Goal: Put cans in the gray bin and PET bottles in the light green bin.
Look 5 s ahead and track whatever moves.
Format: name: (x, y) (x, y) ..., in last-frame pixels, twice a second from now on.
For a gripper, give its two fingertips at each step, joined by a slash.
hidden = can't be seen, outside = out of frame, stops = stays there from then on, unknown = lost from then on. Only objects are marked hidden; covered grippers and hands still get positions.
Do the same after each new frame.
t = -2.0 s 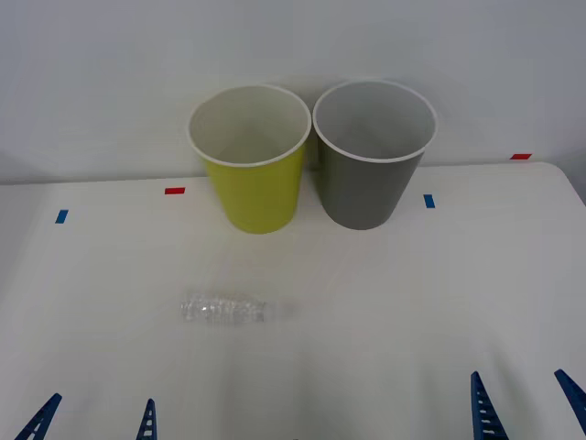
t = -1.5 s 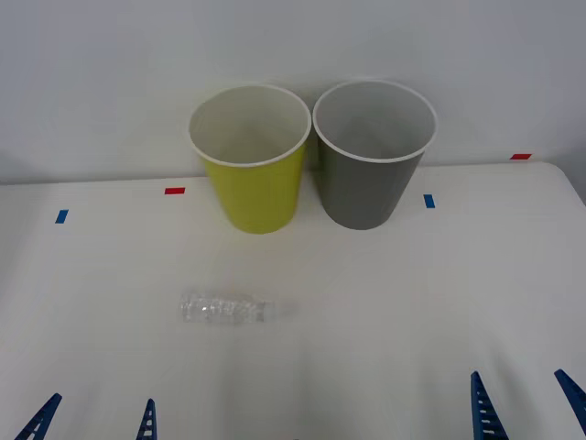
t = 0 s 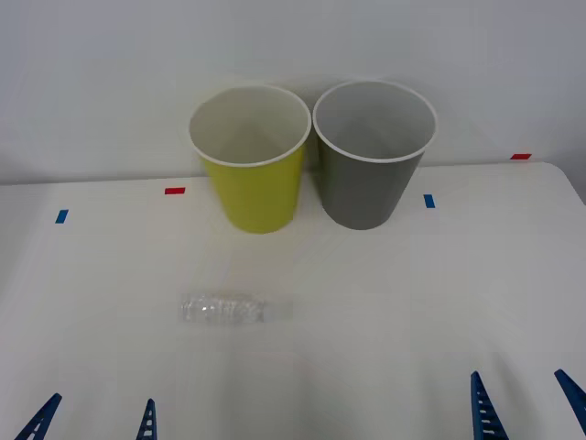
robot's left gripper: (146, 404)/(60, 399) (151, 409)/(68, 401) (141, 414)/(60, 396) (146, 404)/(77, 374) (157, 390)/(101, 347) (165, 375)/(121, 323) (170, 360)/(139, 298) (186, 359)/(168, 293) (194, 361)/(200, 293) (203, 351)/(214, 284) (220, 342)/(235, 278)

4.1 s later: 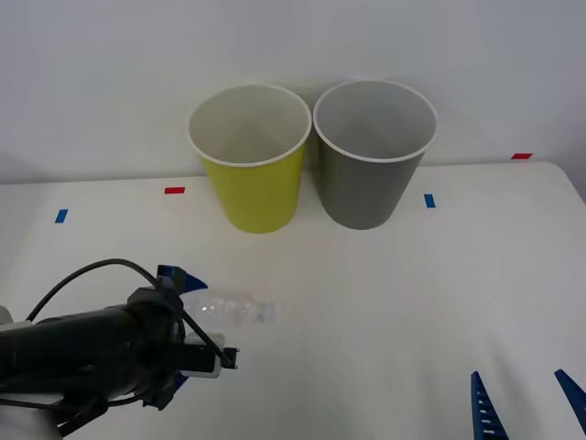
robot's left gripper: (198, 358)/(206, 290) (208, 345)/(220, 280) (225, 342)/(240, 278) (228, 343)/(246, 283) (221, 342)/(239, 284) (225, 338)/(237, 282) (223, 343)/(234, 287) (219, 343)/(230, 288) (221, 347)/(233, 292) (226, 328)/(231, 309) (231, 316)/(232, 313)

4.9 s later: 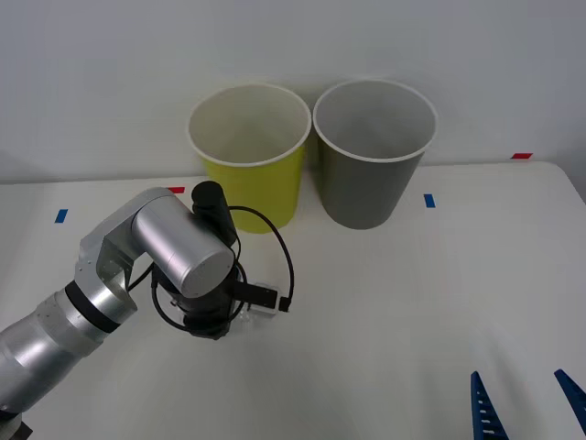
clear plastic bottle: (225, 311) (236, 304) (239, 283) (231, 239) (223, 195) (158, 120) (160, 62) (201, 34) (233, 32) (231, 38) (238, 44)
robot's left gripper: (229, 320)/(230, 317) (243, 317)/(243, 313) (250, 291)/(249, 287) (258, 253)/(256, 250) (238, 198)/(235, 195) (180, 117)/(177, 114) (174, 56)/(170, 54) (227, 26)/(224, 24) (254, 26)/(250, 25) (247, 33)/(244, 32) (259, 40)/(256, 39)

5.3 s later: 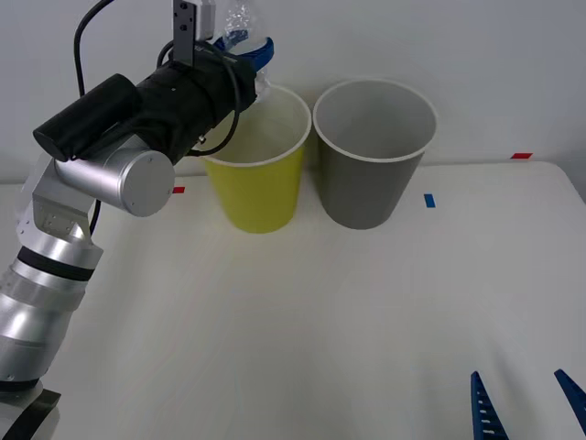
clear plastic bottle: (244, 49) (259, 172) (265, 180) hidden hidden hidden hidden hidden hidden hidden hidden
robot's left gripper: (264, 41)/(254, 38) (285, 46)/(229, 30) (282, 49)/(223, 32) (240, 92)/(176, 67) (189, 145)/(123, 123) (166, 183)/(100, 166) (130, 222)/(61, 211) (114, 290)/(45, 284) (107, 351)/(33, 346) (98, 390)/(17, 386) (98, 390)/(17, 386)

